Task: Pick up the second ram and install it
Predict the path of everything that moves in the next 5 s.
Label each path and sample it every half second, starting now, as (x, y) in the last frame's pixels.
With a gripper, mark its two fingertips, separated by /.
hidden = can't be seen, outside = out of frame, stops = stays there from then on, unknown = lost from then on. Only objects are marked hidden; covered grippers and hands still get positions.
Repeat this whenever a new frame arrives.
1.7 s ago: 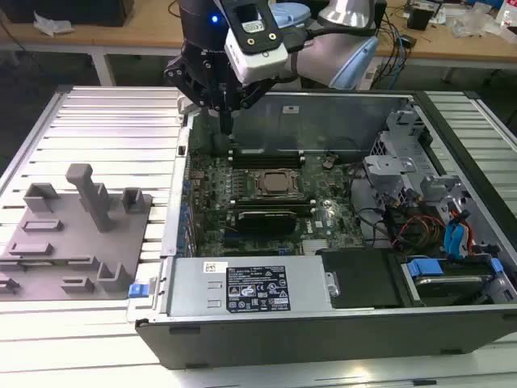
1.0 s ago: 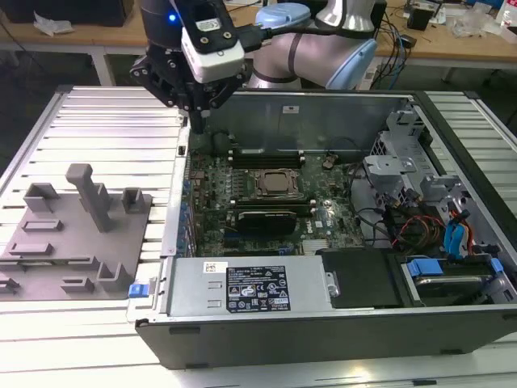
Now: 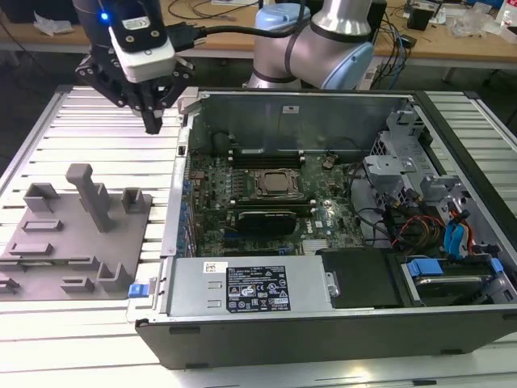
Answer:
gripper: (145, 135)/(145, 135) (127, 135)/(127, 135) (113, 135)/(113, 135) (100, 135)/(100, 135) (80, 136)/(80, 136) (60, 136)/(60, 136) (45, 136)/(45, 136) (35, 136)/(34, 136) (21, 136)/(21, 136) (14, 136)/(13, 136) (7, 136)/(7, 136)

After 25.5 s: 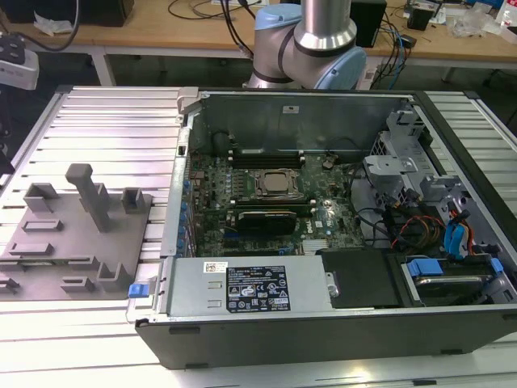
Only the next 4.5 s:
gripper: outside outside outside (1, 184)/outside (8, 192)/outside (9, 193)/outside (10, 195)/outside (12, 197)/(1, 212) (14, 199)/(3, 214) (15, 201)/(5, 216)

